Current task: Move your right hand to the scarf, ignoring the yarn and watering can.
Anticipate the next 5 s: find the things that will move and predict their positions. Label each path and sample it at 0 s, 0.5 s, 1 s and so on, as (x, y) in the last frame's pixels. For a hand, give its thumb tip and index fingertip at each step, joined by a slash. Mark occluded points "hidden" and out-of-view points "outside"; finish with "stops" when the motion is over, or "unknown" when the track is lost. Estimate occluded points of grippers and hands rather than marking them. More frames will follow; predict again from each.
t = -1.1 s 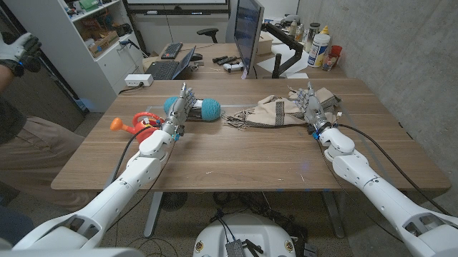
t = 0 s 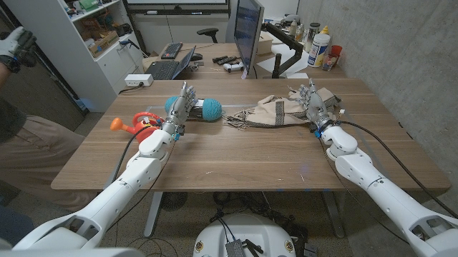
right robot hand: (311, 79)/(302, 86) (310, 76)/(301, 83) (308, 74)/(300, 80) (305, 71)/(299, 77) (301, 70)/(297, 75) (296, 70)/(295, 73) (292, 71)/(294, 71) (288, 72)/(292, 70) (283, 76)/(288, 72) (278, 81)/(284, 73) (273, 85)/(280, 75)
gloved human hand: (22, 27)/(32, 33) (19, 25)/(29, 30) (17, 24)/(28, 29) (18, 24)/(29, 28) (17, 24)/(29, 27) (17, 25)/(31, 28) (19, 27)/(33, 28) (21, 29)/(35, 29) (25, 33)/(39, 33) (30, 36)/(43, 36) (34, 40)/(47, 40)

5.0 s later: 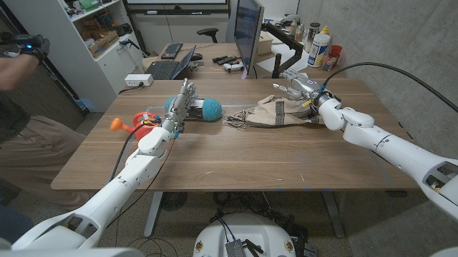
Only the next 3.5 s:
right robot hand: (273, 85)/(280, 75) (273, 89)/(280, 78) (272, 93)/(280, 81) (271, 96)/(278, 85) (269, 98)/(276, 87) (268, 100)/(275, 89) (267, 101)/(274, 91) (266, 102)/(273, 94)
gloved human hand: (34, 40)/(47, 40) (36, 42)/(49, 43) (38, 45)/(50, 46) (39, 46)/(52, 48) (40, 48)/(52, 50) (40, 50)/(52, 52) stops

